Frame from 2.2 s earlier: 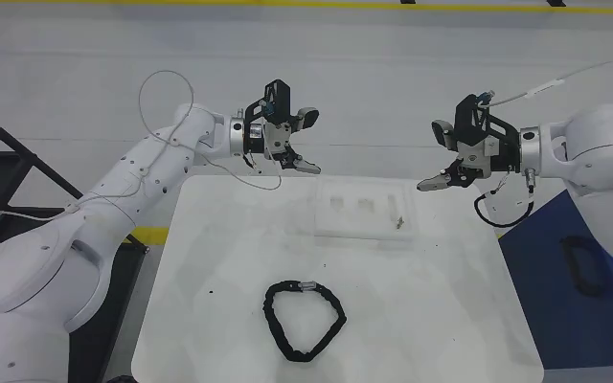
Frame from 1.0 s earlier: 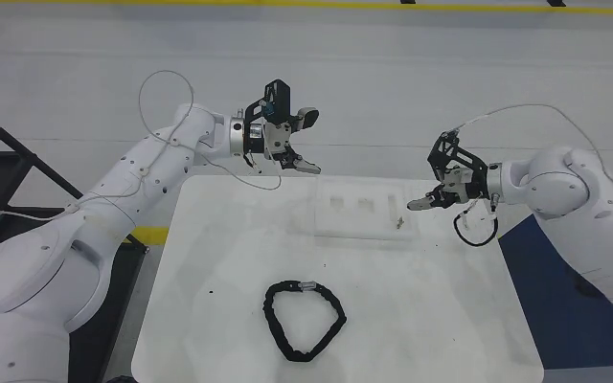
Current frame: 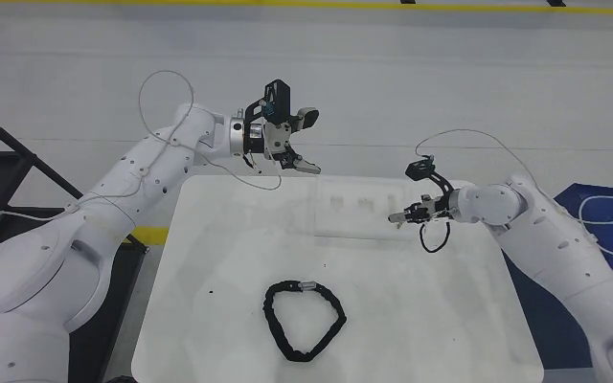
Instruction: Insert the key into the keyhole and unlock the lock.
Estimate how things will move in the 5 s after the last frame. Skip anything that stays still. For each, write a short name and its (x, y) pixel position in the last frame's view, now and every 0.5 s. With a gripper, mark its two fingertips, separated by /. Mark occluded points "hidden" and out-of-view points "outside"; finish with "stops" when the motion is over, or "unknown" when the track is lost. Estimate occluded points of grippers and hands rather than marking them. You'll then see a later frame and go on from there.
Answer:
robot's right gripper: (387, 220)/(419, 206) (377, 223)/(410, 217) (371, 225)/(403, 220) (371, 224)/(403, 220) (371, 224)/(406, 217) (385, 223)/(403, 220) (389, 225)/(401, 223) (393, 224)/(399, 224) (397, 221)/(398, 221) (396, 210)/(397, 210) (393, 210)/(394, 210)

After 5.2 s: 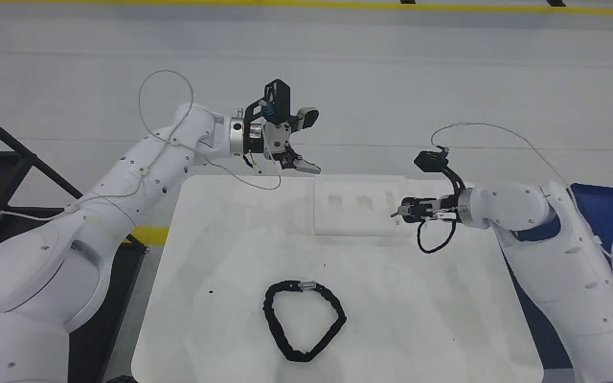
robot's left gripper: (318, 111)/(322, 172) (318, 111)/(322, 172) (318, 111)/(322, 172) (308, 147)/(310, 203) (311, 195)/(306, 251) (317, 233)/(302, 287) (320, 245)/(303, 299) (317, 244)/(305, 298) (308, 249)/(304, 304) (307, 256)/(304, 310) (310, 267)/(309, 301)

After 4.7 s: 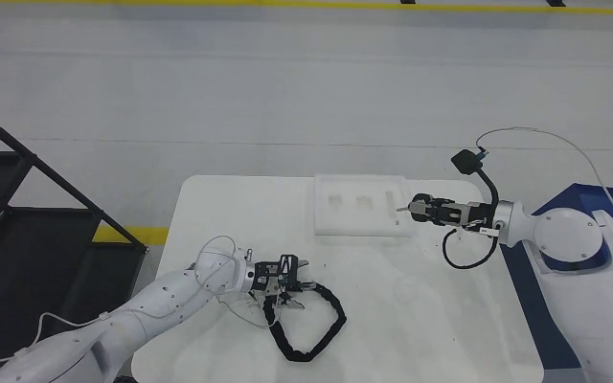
small metal key: (406, 209) (406, 209) (406, 209) (403, 225) (399, 245) (397, 252) (396, 256) (398, 259) (399, 255) (397, 251) (396, 250)
black chain lock: (305, 319) (305, 319) (306, 317) (324, 301) (346, 280) (358, 273) (363, 273) (366, 273) stops
robot's left gripper: (307, 258)/(305, 309) (311, 274)/(310, 295) (316, 277)/(315, 279) (333, 268)/(333, 270) (359, 265)/(359, 267) (373, 247)/(372, 249) (373, 247)/(373, 249) (381, 250)/(381, 253) (385, 250)/(385, 253) stops
robot's right gripper: (406, 206)/(407, 206) (406, 206)/(407, 206) (406, 206)/(407, 206) (402, 215)/(403, 215) (398, 241)/(398, 241) (398, 249)/(399, 248) (397, 248)/(398, 248) (401, 253)/(401, 253) (397, 249)/(398, 249) stops

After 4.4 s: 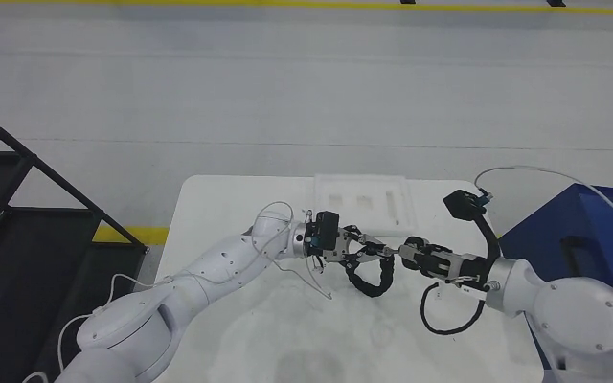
robot's right gripper: (397, 249)/(397, 249) (396, 246)/(397, 246) (396, 246)/(397, 246) (396, 247)/(396, 247) (392, 248)/(393, 248) (393, 247)/(394, 247) (392, 254)/(393, 254) (392, 253)/(393, 253) (390, 254)/(391, 254) (388, 254)/(389, 254) (383, 251)/(388, 250)

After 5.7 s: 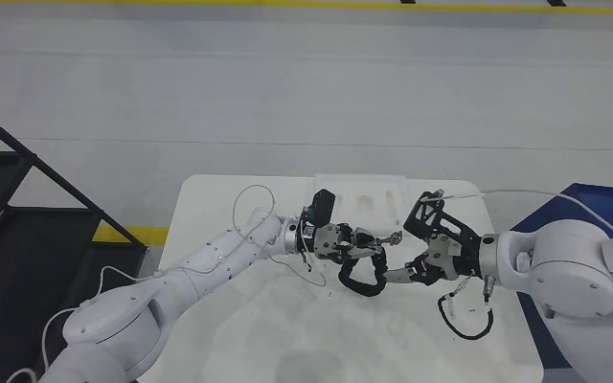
small metal key: (394, 238) (392, 241) (391, 245) (390, 248) (389, 252) (386, 255) (385, 256) (385, 256) (385, 255) (380, 261) (370, 280)
black chain lock: (363, 269) (361, 271) (363, 272) (366, 274) (368, 275) (366, 275) (366, 276) (367, 277) (370, 279) (370, 283) (363, 288)
robot's left gripper: (378, 244)/(378, 246) (375, 245)/(375, 247) (378, 241)/(378, 243) (387, 242)/(387, 244) (387, 251)/(387, 253) (385, 255)/(384, 257) (385, 255)/(384, 257) (383, 255)/(383, 257) (383, 255)/(382, 257) (379, 255)/(379, 257) (356, 277)/(355, 278)
robot's right gripper: (384, 282)/(412, 228) (386, 281)/(412, 226) (384, 297)/(405, 229) (379, 301)/(396, 233) (398, 286)/(415, 218) (397, 263)/(401, 242) (395, 261)/(396, 250) (393, 258)/(394, 254) (386, 261)/(388, 256) (385, 259)/(386, 255) (384, 290)/(400, 230)

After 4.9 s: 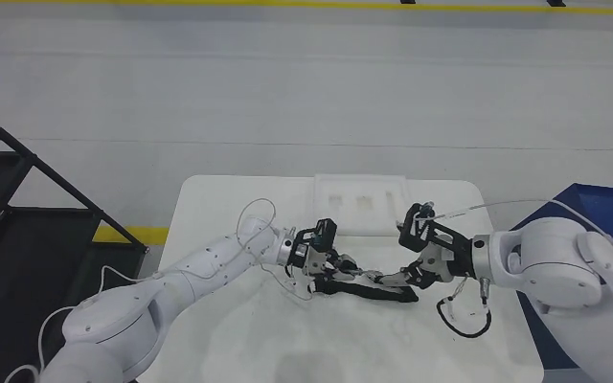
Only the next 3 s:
small metal key: (371, 275) (365, 301) (376, 316) stops
robot's left gripper: (359, 271)/(358, 272) (358, 263)/(355, 299) (343, 204)/(340, 257) (314, 136)/(318, 191) (302, 115)/(309, 170) stops
robot's right gripper: (382, 288)/(398, 233) (381, 294)/(395, 232) (376, 270)/(382, 209) (397, 211)/(402, 154) (407, 189)/(414, 133) stops

